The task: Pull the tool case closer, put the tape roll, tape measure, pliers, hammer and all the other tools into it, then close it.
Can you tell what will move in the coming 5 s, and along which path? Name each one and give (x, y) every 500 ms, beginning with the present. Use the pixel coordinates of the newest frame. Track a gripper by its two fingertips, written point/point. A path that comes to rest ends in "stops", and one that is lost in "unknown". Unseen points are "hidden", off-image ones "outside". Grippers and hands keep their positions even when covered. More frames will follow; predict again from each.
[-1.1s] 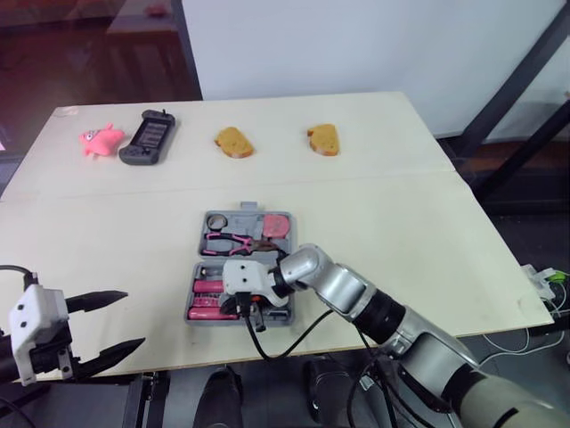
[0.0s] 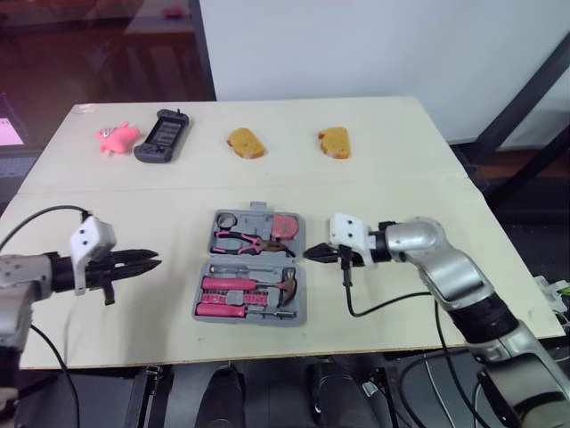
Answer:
gray tool case: (253, 267) (255, 266) (255, 266) (254, 270) (253, 283) (254, 288) (255, 292) (255, 293) (255, 293) (253, 293) (251, 291)
left gripper: (159, 254)/(162, 261) (188, 252)/(189, 255) (209, 255)/(210, 257) (213, 260)/(214, 261) (210, 274)/(210, 276) (211, 279)/(211, 280) (211, 283)/(211, 285) (189, 281)/(190, 283) (229, 319)/(230, 323) (243, 327)/(244, 331) (255, 336)/(256, 339)
right gripper: (303, 253)/(303, 256) (312, 262)/(312, 264) (302, 263)/(302, 265) (295, 263)/(295, 264) (293, 274)/(293, 276) (294, 278)/(294, 280) (295, 282)/(295, 284) (331, 269)/(331, 271) (309, 257)/(310, 260) (282, 244)/(285, 247) (275, 230)/(280, 236)

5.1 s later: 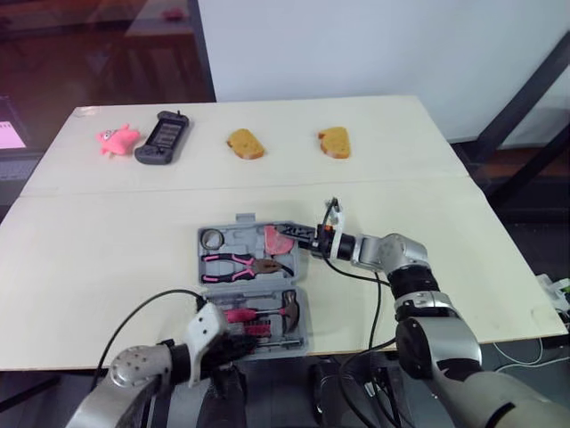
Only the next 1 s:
gray tool case: (250, 290) (248, 289) (245, 307)
left gripper: (257, 338)/(258, 342) (254, 308)/(255, 311) (134, 309)/(134, 311)
right gripper: (275, 227)/(281, 234) (279, 217)/(284, 226) (281, 246)/(284, 251)

